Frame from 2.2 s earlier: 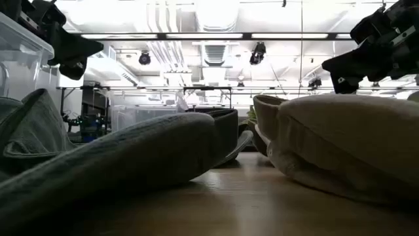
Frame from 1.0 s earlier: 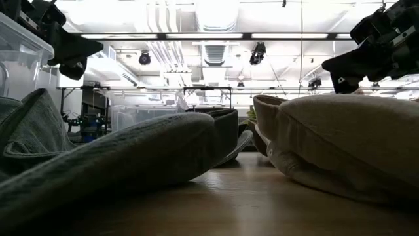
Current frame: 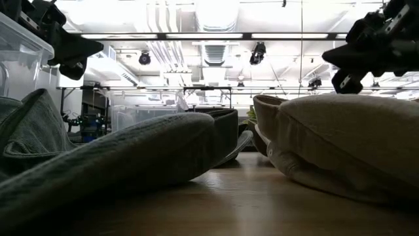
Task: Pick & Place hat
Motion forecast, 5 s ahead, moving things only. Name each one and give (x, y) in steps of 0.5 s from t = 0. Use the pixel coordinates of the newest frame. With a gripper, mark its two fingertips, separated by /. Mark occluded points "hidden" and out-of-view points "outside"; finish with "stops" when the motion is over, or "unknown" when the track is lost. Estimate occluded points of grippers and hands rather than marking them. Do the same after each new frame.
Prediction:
beige baseball cap: (288, 136) (288, 136) (288, 136) (288, 136) (288, 136) (288, 136) (288, 136) (285, 136) (280, 126) (265, 87) (222, 37)
robot's right gripper: (323, 55)/(323, 55) (332, 44)/(328, 57) (316, 51)/(319, 69) (324, 75)/(339, 85) (345, 111)/(358, 111) (358, 115)/(373, 115) (352, 128)/(367, 130) (339, 127)/(348, 129) (339, 122)/(339, 122) (303, 61)/(304, 62) (253, 27)/(253, 27)

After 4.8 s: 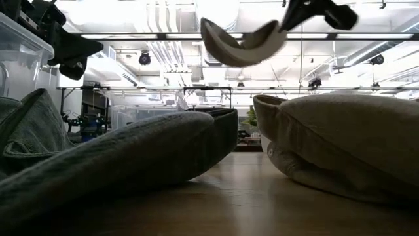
beige baseball cap: (244, 45) (197, 40) (164, 56) (150, 86) (145, 111) (144, 121) stops
robot's right gripper: (278, 34)/(278, 35) (220, 36)/(220, 36) (184, 51)/(184, 51) (176, 82)/(176, 82) (169, 80)/(176, 85) (173, 56)/(185, 68) (215, 46)/(232, 59) outside outside outside outside

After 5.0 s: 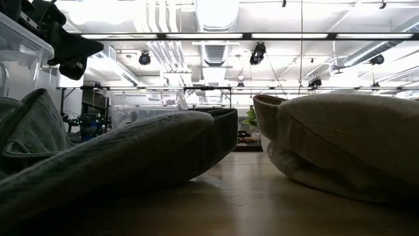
beige baseball cap: (357, 147) (348, 145) (336, 129) (308, 55) (271, 8) (222, 10) (184, 24) (161, 41) (145, 65) (145, 109) (145, 120)
robot's right gripper: outside outside outside outside outside (258, 4)/(258, 4) (207, 11)/(207, 11) (188, 35)/(189, 35) (172, 69)/(172, 69) (169, 81)/(177, 86) (182, 61)/(193, 68)

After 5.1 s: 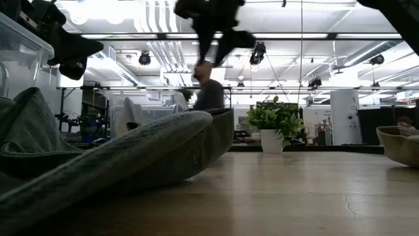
beige baseball cap: (409, 147) (409, 147) (409, 147) (409, 147) (409, 147) (409, 147) (409, 147) (409, 147) (407, 148) (352, 111) (297, 73)
robot's right gripper: (200, 65)/(211, 70) (263, 56)/(274, 59) (363, 22)/(375, 27) outside outside outside outside outside outside outside (342, 66)/(342, 66)

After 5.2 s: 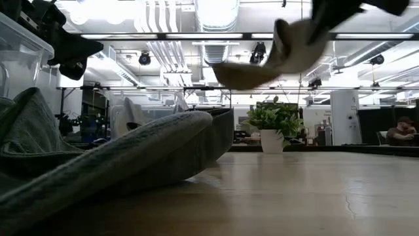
beige baseball cap: (275, 58) (221, 40) (175, 35) (156, 58) (152, 85) (147, 111) stops
robot's right gripper: (308, 46)/(309, 46) (241, 26)/(241, 26) (198, 32)/(198, 32) (174, 60)/(175, 61) (163, 70)/(165, 73) (155, 51)/(166, 64) (167, 54)/(177, 62) (193, 73)/(193, 73) (205, 13)/(205, 13) (277, 4)/(277, 4) outside

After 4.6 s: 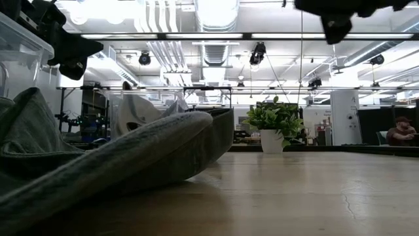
robot's left gripper: (100, 50)/(100, 50) (100, 50)/(100, 50) (100, 50)/(100, 50) (100, 50)/(100, 50) (100, 50)/(100, 50) (100, 18)/(100, 18) outside (144, 47)/(150, 35) (137, 85)/(149, 76) (126, 118)/(141, 112) (125, 137)/(141, 134)
robot's right gripper: (291, 6)/(291, 6) outside (346, 23)/(346, 23) stops

